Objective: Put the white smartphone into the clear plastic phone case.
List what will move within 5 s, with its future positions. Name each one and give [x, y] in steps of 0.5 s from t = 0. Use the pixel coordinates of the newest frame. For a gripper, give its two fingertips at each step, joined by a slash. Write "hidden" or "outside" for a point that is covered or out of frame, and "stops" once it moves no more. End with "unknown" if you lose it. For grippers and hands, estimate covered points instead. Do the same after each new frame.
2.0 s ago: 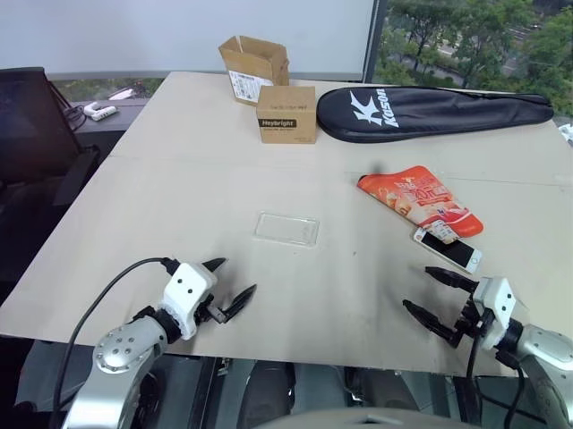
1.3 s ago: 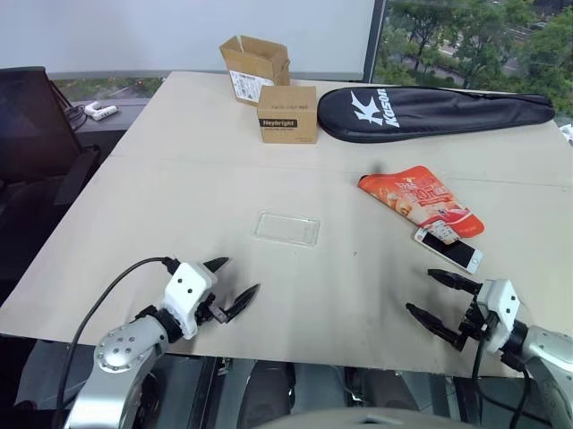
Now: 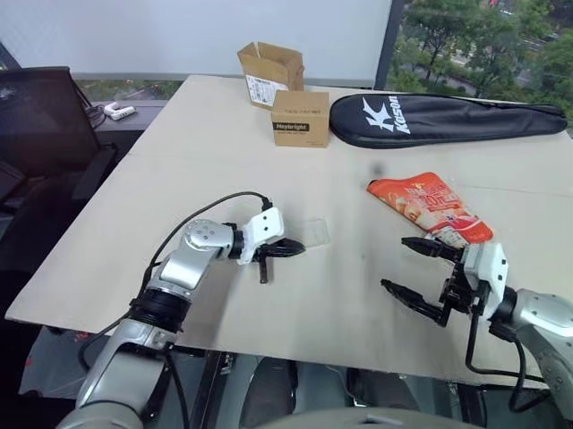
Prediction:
clear plastic phone case: [297, 234] [348, 271] [346, 269] stops
red printed mouse pad: [432, 209] [431, 208] [427, 198] [420, 178] [492, 136] [501, 173] [489, 181] [486, 186] [484, 186] [493, 182] [495, 183]
white smartphone: [457, 256] [456, 256] [458, 254] [458, 252] [459, 252] [462, 253] [458, 251] [456, 254] [451, 253] [385, 248] [377, 257]
left gripper: [302, 245]/[305, 249] [355, 283]/[355, 289] [332, 233]/[338, 267] [299, 211]/[316, 240] [296, 198]/[316, 227] [292, 202]/[311, 231] [292, 214]/[308, 244] [293, 236]/[304, 267] [293, 240]/[302, 273] [281, 227]/[289, 259] [309, 245]/[315, 265]
right gripper: [401, 240]/[381, 282] [441, 205]/[409, 231] [443, 205]/[418, 222] [448, 191]/[439, 200] [499, 158]/[495, 165] [495, 208]/[459, 223] [479, 246]/[444, 255] [473, 257]/[439, 265] [468, 257]/[439, 266] [399, 242]/[386, 266] [389, 247]/[382, 275]

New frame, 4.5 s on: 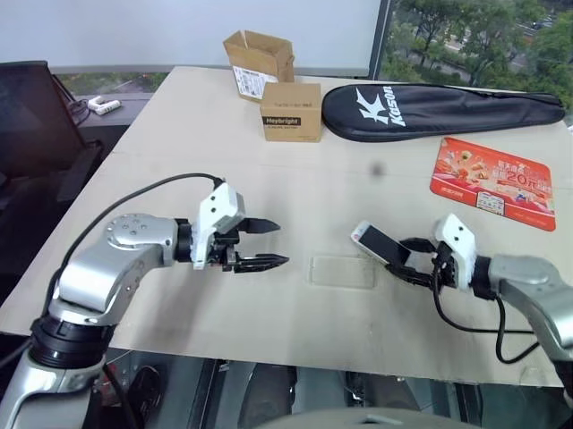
red printed mouse pad: [493, 182] [495, 183] [497, 185] [498, 186] [494, 189] [494, 192] [499, 194] [499, 194] [496, 197] [495, 201] [502, 198]
white smartphone: [385, 248] [377, 257] [369, 266] [366, 269] [365, 270] [367, 271] [369, 272] [369, 272] [369, 273] [369, 275] [371, 278]
left gripper: [281, 227]/[289, 259] [309, 245]/[315, 265] [337, 262]/[340, 271] [351, 265]/[353, 270] [349, 265]/[351, 270] [351, 266]/[353, 271] [354, 267]/[355, 272] [354, 267]/[355, 272] [352, 266]/[353, 271] [351, 265]/[352, 269] [352, 261]/[354, 265]
right gripper: [399, 242]/[386, 266] [389, 247]/[382, 275] [379, 251]/[378, 283] [375, 254]/[377, 287] [375, 256]/[374, 289] [369, 282]/[368, 287] [354, 280]/[353, 285] [345, 273]/[344, 279] [350, 273]/[349, 278] [359, 273]/[358, 279] [368, 280]/[367, 285]

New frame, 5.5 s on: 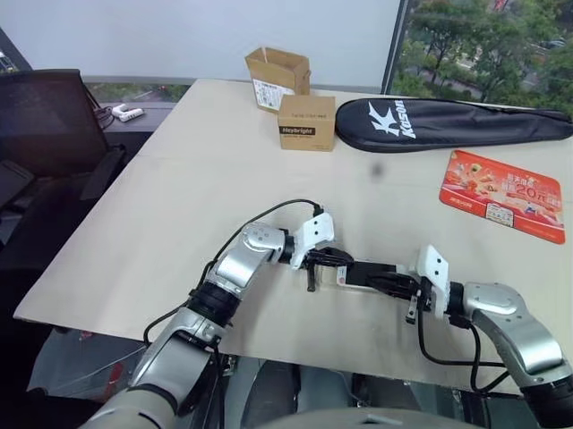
left gripper: [353, 258]/[355, 263] [356, 271]/[358, 275] [352, 258]/[354, 262] [347, 256]/[349, 259] [334, 265]/[336, 269] [339, 266]/[341, 271] [346, 268]/[348, 272] [351, 268]/[353, 273] stops
right gripper: [366, 277]/[365, 282] [363, 281]/[362, 285] [366, 277]/[364, 287] [385, 261]/[379, 300] [394, 260]/[394, 302] [394, 259]/[395, 301] [391, 258]/[391, 297] [389, 256]/[389, 292] [390, 256]/[391, 293] [392, 258]/[392, 295] [394, 262]/[390, 298]

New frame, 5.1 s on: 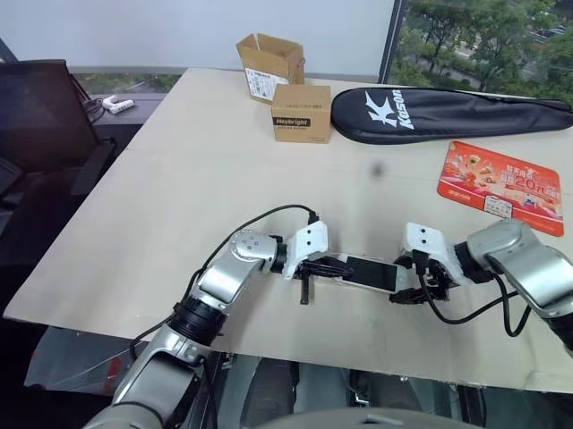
clear plastic phone case: [346, 270] [346, 270] [345, 270] [345, 270] [347, 270] [345, 270] [346, 271] [346, 271] [345, 271] [346, 272] [360, 271]
red printed mouse pad: [500, 188] [497, 186] [495, 186] [495, 187] [496, 188] [494, 187] [496, 188] [497, 188] [496, 186] [500, 182] [512, 189]
white smartphone: [370, 273] [366, 273] [365, 270] [365, 269] [365, 267] [360, 259] [362, 261] [365, 268] [366, 272] [367, 273] [377, 273]
left gripper: [352, 268]/[354, 273] [351, 265]/[353, 269] [350, 267]/[352, 271] [351, 267]/[353, 272] [352, 266]/[354, 271] [349, 263]/[351, 267] [347, 264]/[349, 268] [346, 264]/[348, 268] [333, 262]/[334, 266] [293, 258]/[294, 263] [323, 259]/[324, 264]
right gripper: [394, 263]/[389, 298] [391, 264]/[385, 298] [387, 256]/[387, 291] [390, 254]/[392, 291] [398, 256]/[400, 289] [391, 252]/[390, 257] [375, 219]/[374, 223] [383, 240]/[383, 245] [392, 253]/[391, 257] [423, 263]/[422, 267] [415, 266]/[415, 271]

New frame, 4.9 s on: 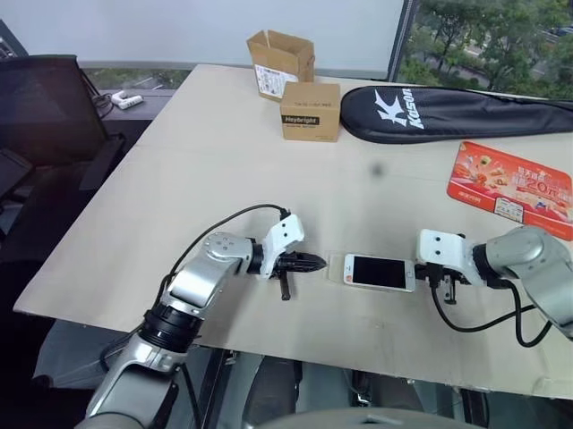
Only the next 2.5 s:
clear plastic phone case: [360, 271] [359, 272] [357, 273] [354, 274] [351, 274] [346, 275]
red printed mouse pad: [514, 189] [506, 188] [499, 187] [490, 188] [479, 189] [466, 190]
white smartphone: [379, 273] [369, 273] [360, 273] [356, 273] [351, 273] [346, 273]
left gripper: [325, 261]/[327, 265] [314, 252]/[315, 257] [303, 244]/[304, 248] [325, 249]/[326, 253] [339, 258]/[341, 261] [346, 265]/[346, 268]
right gripper: [414, 269]/[413, 273] [423, 255]/[422, 259] [432, 241]/[431, 245] [402, 243]/[401, 246] [384, 257]/[383, 260] [370, 265]/[369, 269]

